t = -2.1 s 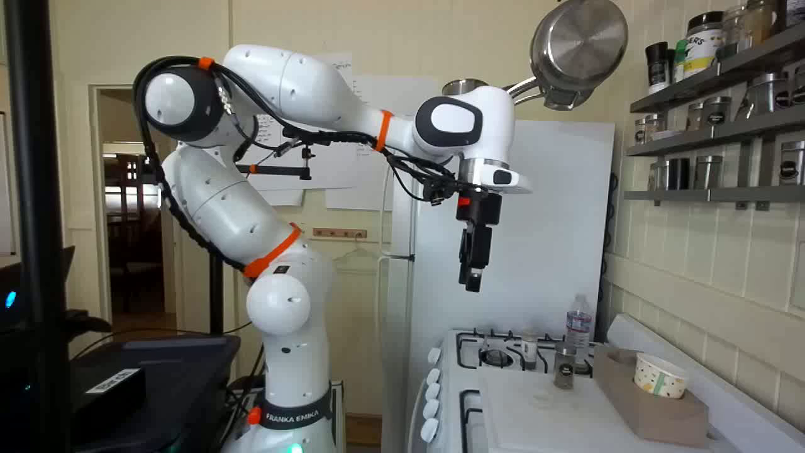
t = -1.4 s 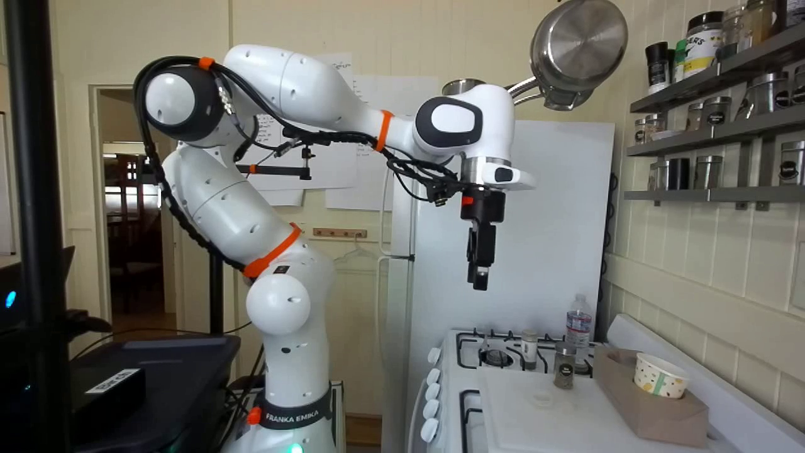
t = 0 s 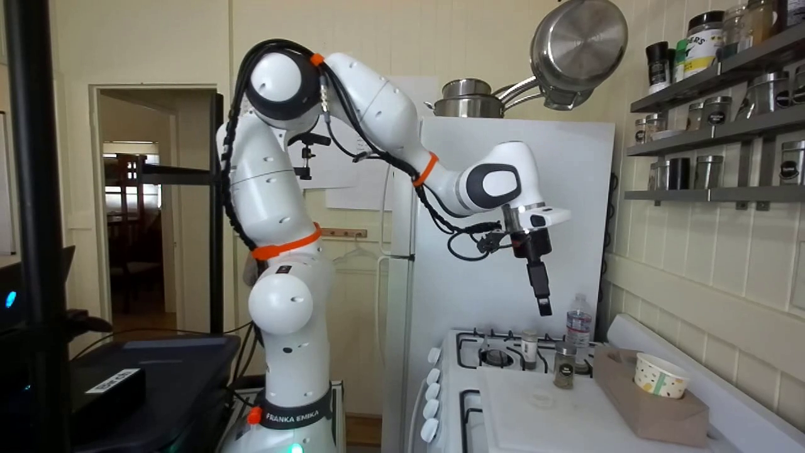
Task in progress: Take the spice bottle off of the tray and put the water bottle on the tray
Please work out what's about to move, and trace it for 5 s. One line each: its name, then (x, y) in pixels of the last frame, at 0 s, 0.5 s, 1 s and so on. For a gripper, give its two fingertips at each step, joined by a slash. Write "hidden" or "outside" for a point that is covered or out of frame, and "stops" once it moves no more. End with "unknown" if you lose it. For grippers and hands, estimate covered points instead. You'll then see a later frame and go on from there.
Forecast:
small glass spice bottle with black label: (565, 366) (565, 366) (565, 366) (564, 366) (563, 365) (562, 364) (560, 351) (528, 309) (527, 303) (518, 299) (509, 295)
gripper: (547, 315)/(543, 303) (549, 330)/(544, 316) (558, 345)/(551, 326) (566, 361)/(560, 341) (570, 369)/(565, 349) (569, 365)/(566, 354) (566, 352)/(562, 341) (533, 310)/(527, 301) (533, 304)/(526, 296) (530, 293)/(521, 286) (520, 287)/(509, 280)

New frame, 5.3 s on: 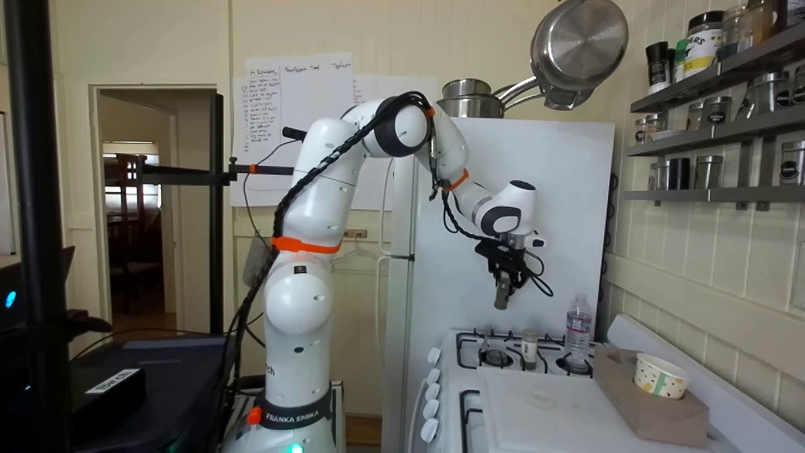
small glass spice bottle with black label: (503, 292) (508, 299) (519, 306) (524, 306) (525, 311) (524, 319) (521, 326) (521, 331) (522, 335) stops
gripper: (511, 295)/(499, 288) (516, 301)/(503, 294) (536, 311)/(520, 308) (531, 302)/(516, 300) (532, 314)/(517, 312) (533, 322)/(518, 319) (529, 325)/(515, 321) (529, 327)/(515, 323) (533, 334)/(518, 330) (530, 338)/(513, 332) (541, 320)/(514, 311)

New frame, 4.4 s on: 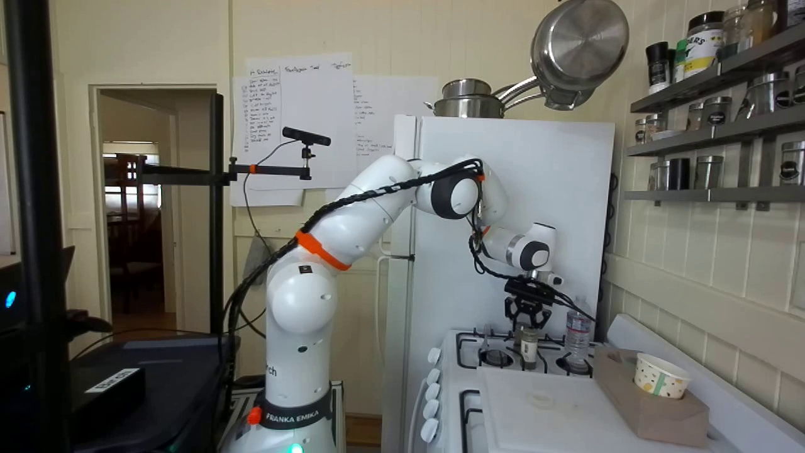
gripper: (530, 338)/(515, 333) (539, 328)/(512, 318) (549, 286)/(522, 281) (554, 269)/(531, 264) (561, 269)/(539, 264) (585, 302)/(560, 295) (584, 302)/(559, 296) (589, 307)/(563, 300) (594, 304)/(568, 298) (593, 302)/(580, 299) (590, 297)/(578, 295)

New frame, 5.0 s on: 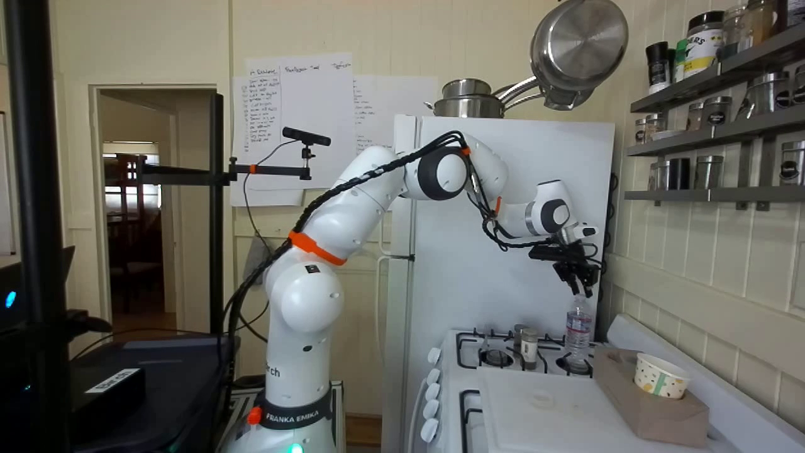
clear plastic water bottle: (579, 328) (579, 328) (579, 328) (579, 328) (579, 328) (580, 328) (580, 328) (580, 328) (580, 328) (579, 326) (573, 303)
gripper: (590, 297)/(578, 295) (594, 296)/(569, 292) (590, 296)/(567, 292) (590, 300)/(570, 296) (583, 302)/(577, 300) (580, 301)/(576, 299) (585, 299)/(566, 294) (591, 300)/(567, 294) (588, 303)/(577, 300) (588, 302)/(579, 300) (581, 266)/(573, 265)

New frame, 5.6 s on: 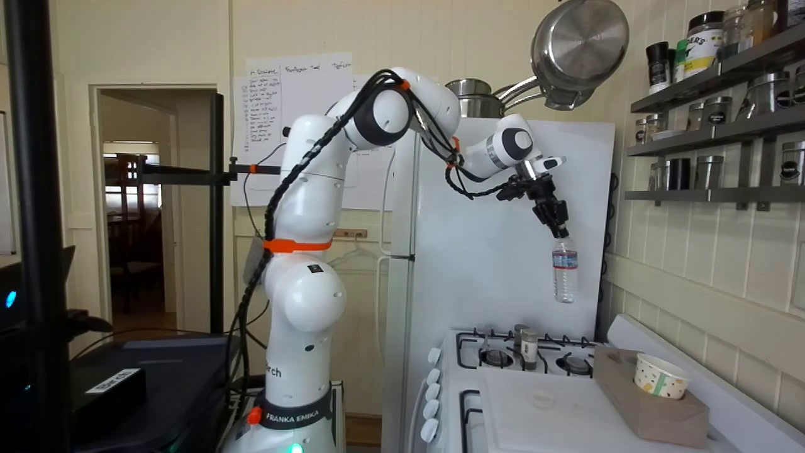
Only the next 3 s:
clear plastic water bottle: (565, 268) (549, 276) (550, 286) (565, 327) (581, 347) (588, 362) (590, 367)
gripper: (566, 237)/(560, 237) (546, 244)/(544, 243) (550, 252)/(548, 251) (565, 285)/(567, 283) (578, 303)/(581, 301) (582, 317)/(588, 314) (579, 281)/(590, 275)

